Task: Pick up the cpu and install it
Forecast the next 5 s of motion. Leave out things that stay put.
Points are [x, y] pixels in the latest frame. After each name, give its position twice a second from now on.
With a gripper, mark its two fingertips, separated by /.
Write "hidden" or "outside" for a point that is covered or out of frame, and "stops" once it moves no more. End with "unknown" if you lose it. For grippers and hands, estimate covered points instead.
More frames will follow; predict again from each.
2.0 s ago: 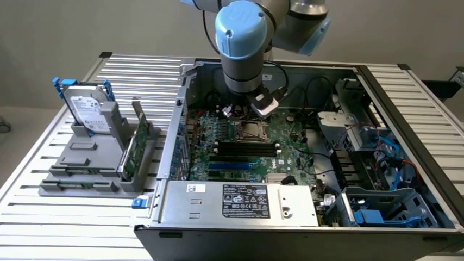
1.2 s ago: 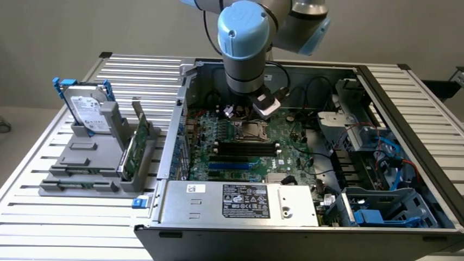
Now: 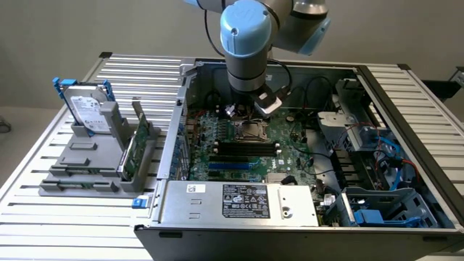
gripper: [249, 117]/[249, 117] [249, 115]/[249, 115] [248, 113]/[248, 113] [245, 112]/[245, 112] [242, 112]/[242, 112] stops

